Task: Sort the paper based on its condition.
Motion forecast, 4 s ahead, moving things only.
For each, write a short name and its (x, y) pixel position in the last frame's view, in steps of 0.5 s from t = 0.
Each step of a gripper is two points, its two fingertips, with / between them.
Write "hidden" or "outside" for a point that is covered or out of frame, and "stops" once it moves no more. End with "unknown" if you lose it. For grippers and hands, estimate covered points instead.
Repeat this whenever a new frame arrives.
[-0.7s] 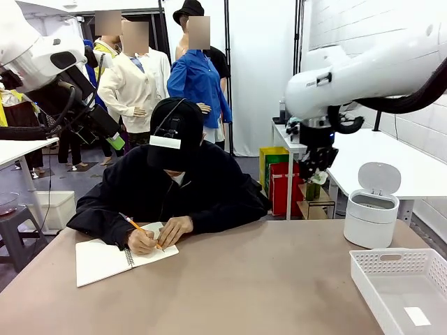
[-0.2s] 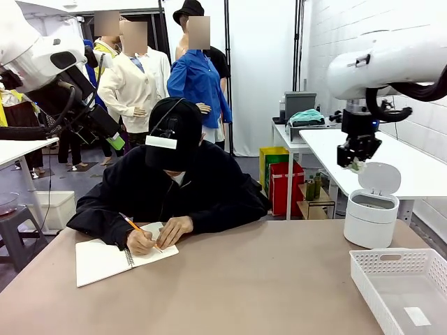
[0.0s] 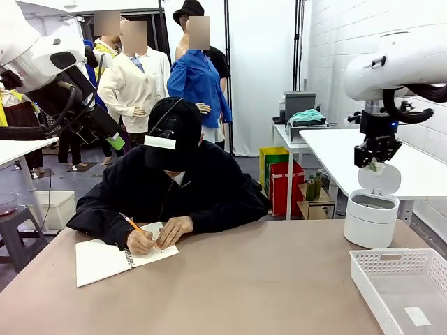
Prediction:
robot's right gripper: (374, 175)/(373, 176) (382, 174)/(381, 174) (383, 174)/(379, 174) (392, 170)/(373, 174) (395, 167)/(367, 172) stops

